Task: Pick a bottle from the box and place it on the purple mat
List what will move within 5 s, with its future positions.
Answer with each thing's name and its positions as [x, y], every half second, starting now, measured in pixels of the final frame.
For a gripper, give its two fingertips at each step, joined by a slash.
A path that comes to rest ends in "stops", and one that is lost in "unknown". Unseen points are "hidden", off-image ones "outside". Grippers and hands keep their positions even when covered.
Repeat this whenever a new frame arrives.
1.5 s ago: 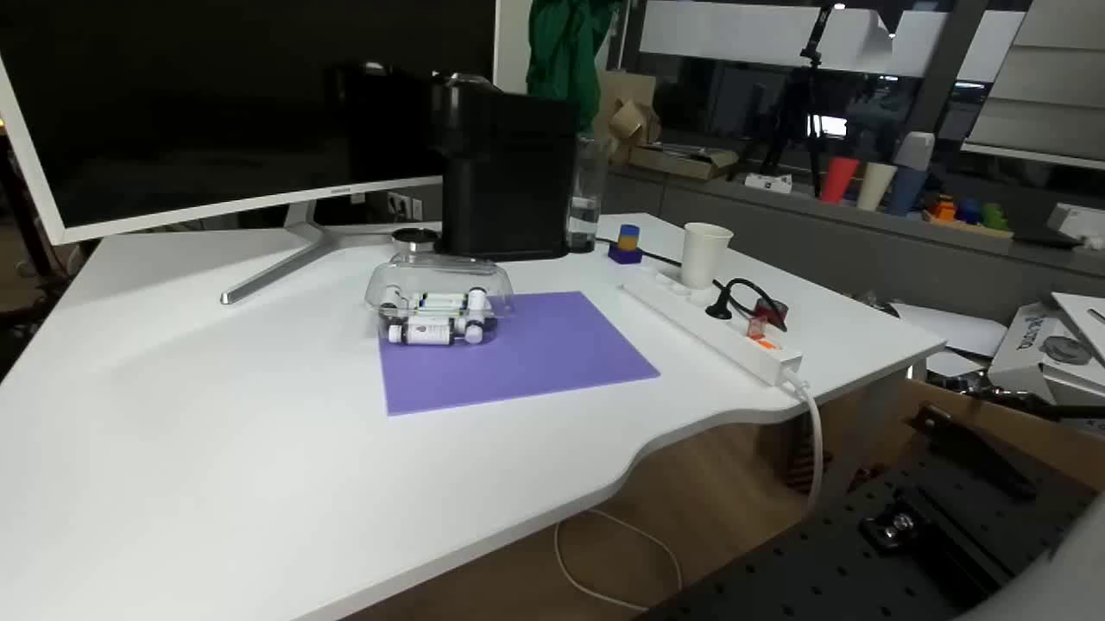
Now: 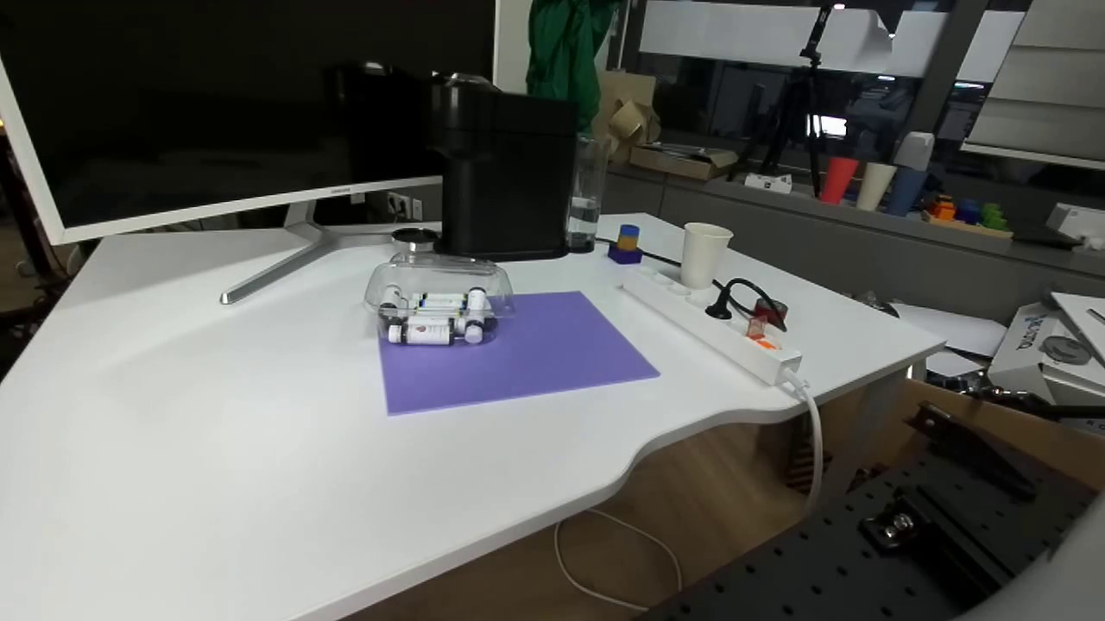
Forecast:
gripper: outside [701, 74]/[644, 78] [642, 136]/[587, 145] [637, 134]/[578, 141] [539, 181]/[466, 176] [492, 228]/[425, 218] [485, 252]/[421, 242] [488, 270]/[424, 263] [495, 279]/[430, 273] [491, 292]/[427, 287] [486, 300]/[432, 296]

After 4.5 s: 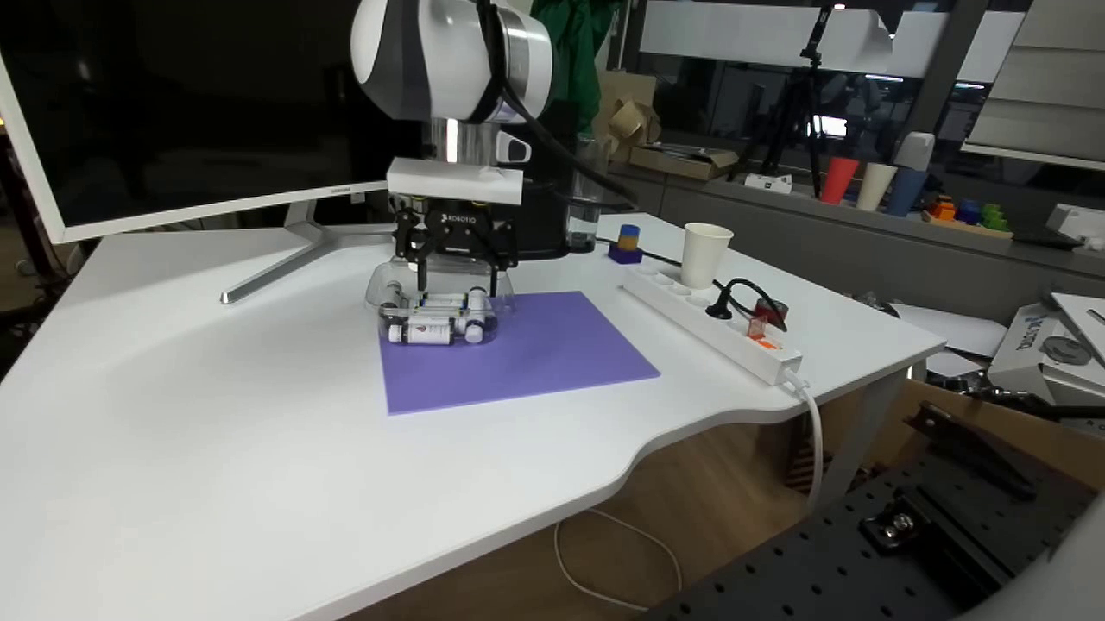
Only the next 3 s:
small white-capped bottle: [475, 316] [475, 316] [470, 309] [463, 260] [518, 231] [545, 285] [550, 314]
gripper: [491, 292]/[426, 287] [486, 301]/[434, 297] [479, 302]/[459, 301] [475, 252]/[456, 249] [532, 224]/[513, 219] [564, 278]/[548, 273] [580, 309]/[552, 295]

